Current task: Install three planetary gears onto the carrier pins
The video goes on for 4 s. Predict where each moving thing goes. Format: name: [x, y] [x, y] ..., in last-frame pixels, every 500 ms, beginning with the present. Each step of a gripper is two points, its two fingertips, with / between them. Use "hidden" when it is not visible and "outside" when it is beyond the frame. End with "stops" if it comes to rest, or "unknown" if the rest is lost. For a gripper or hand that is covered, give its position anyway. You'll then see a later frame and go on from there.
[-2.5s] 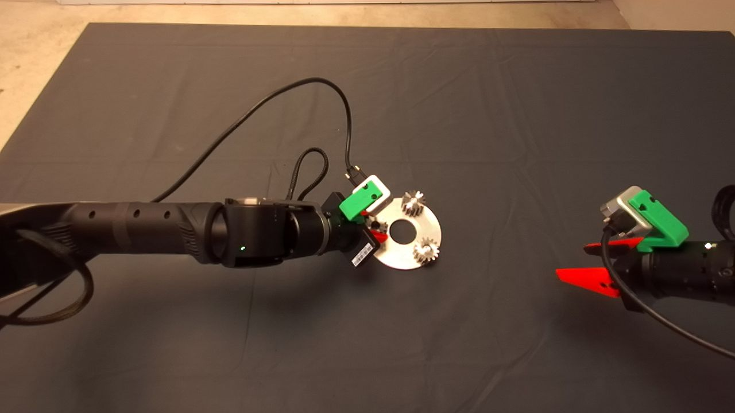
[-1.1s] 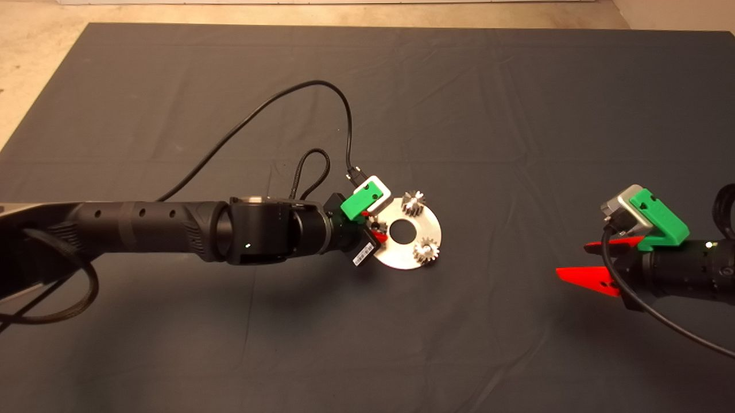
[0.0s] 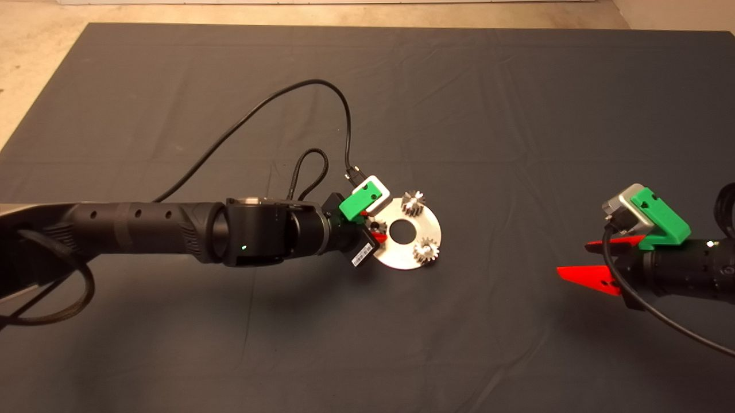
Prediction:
robot's left gripper: [370, 222]/[380, 235] [371, 222]/[383, 236] [373, 225]/[388, 244] [333, 254]/[352, 281] [302, 319]/[328, 349] [318, 321]/[345, 352] [329, 293]/[357, 322] [334, 326]/[362, 353] [333, 344]/[361, 370]
robot's right gripper: [563, 265]/[588, 245] [564, 263]/[588, 244] [564, 263]/[588, 244] [553, 253]/[578, 232] [507, 280]/[529, 254] [483, 291]/[508, 267] [458, 295]/[486, 275] [456, 304]/[484, 285] [459, 320]/[486, 301]

